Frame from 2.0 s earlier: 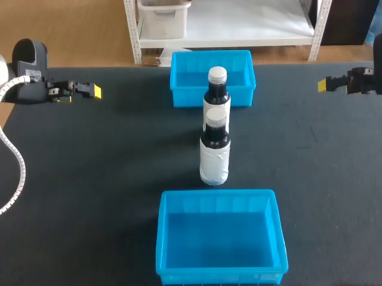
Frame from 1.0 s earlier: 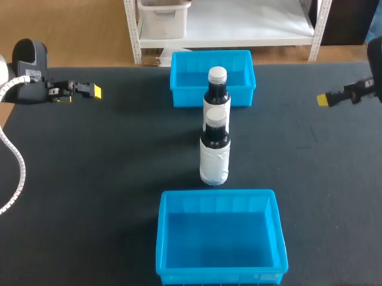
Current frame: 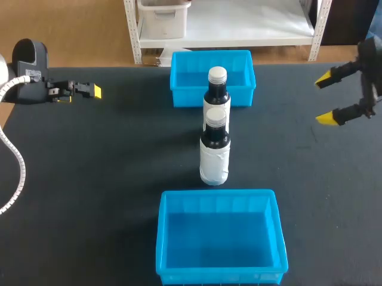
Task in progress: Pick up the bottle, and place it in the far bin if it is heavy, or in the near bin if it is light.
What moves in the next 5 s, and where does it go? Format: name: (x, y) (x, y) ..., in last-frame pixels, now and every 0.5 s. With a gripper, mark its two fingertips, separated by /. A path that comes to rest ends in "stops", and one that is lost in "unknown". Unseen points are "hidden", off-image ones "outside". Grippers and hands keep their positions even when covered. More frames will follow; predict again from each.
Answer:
robot's right gripper: (318, 119)/(316, 87) (282, 136)/(277, 107) (252, 148)/(249, 118) (235, 145)/(232, 116) (220, 145)/(218, 117) (213, 144)/(211, 117) (211, 140)/(210, 121) (209, 140)/(208, 121) (209, 136)/(208, 120) stops

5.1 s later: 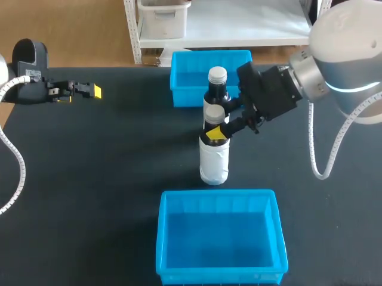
dark bottle with white label and cap: (214, 147) (231, 132) (254, 115) (297, 89) (301, 62) (271, 48) (241, 33) (217, 39) (202, 44) (195, 50) (194, 55)
robot's right gripper: (208, 135)/(207, 122) (218, 123)/(216, 110) (245, 104)/(244, 90) (293, 75)/(292, 62) (300, 48)/(299, 36) (273, 24)/(273, 12) (236, 18)/(236, 7) (210, 22)/(211, 12) (196, 28)/(197, 19) (187, 35)/(190, 26) (183, 42)/(187, 33)

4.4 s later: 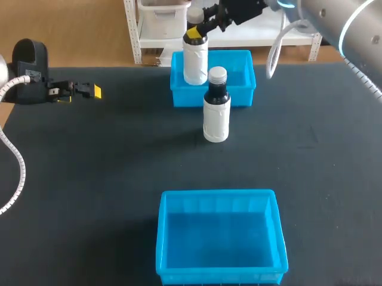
dark bottle with white label and cap: (195, 49) (194, 54) (193, 59) (192, 64) stops
robot's right gripper: (188, 34)/(191, 25) (184, 41)/(187, 32) (184, 46)/(187, 38) (184, 50)/(188, 42) (184, 53)/(190, 39) (219, 51)/(223, 35) (262, 49)/(261, 33) (280, 62)/(273, 46) (257, 86)/(253, 69) (237, 99)/(239, 78) (230, 99)/(232, 76)

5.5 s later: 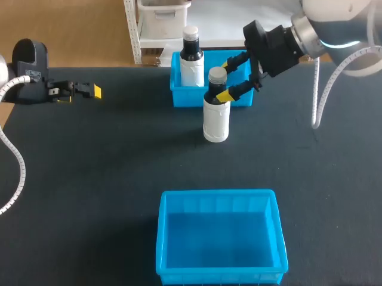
robot's right gripper: (219, 98)/(218, 75) (214, 98)/(213, 76) (212, 97)/(211, 75) (212, 95)/(213, 74) (213, 96)/(213, 74) (212, 94)/(212, 74) (212, 88)/(212, 78) (212, 93)/(212, 81) stops

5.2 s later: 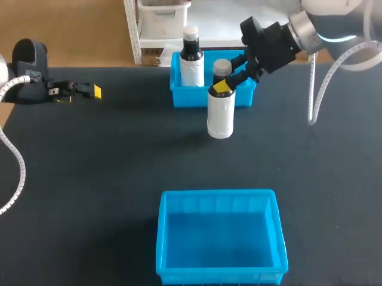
dark bottle with white label and cap: (221, 101) (242, 94) (262, 87) (273, 67) (284, 47) (268, 39) (245, 35) (232, 41) (229, 50) (228, 57) (228, 59)
robot's right gripper: (216, 88)/(215, 78) (230, 81)/(230, 70) (257, 72)/(258, 62) (287, 57)/(288, 46) (286, 33)/(288, 22) (260, 18)/(261, 7) (239, 20)/(239, 9) (225, 29)/(225, 18) (223, 40)/(224, 30) (222, 46)/(223, 36) (222, 50)/(223, 41)

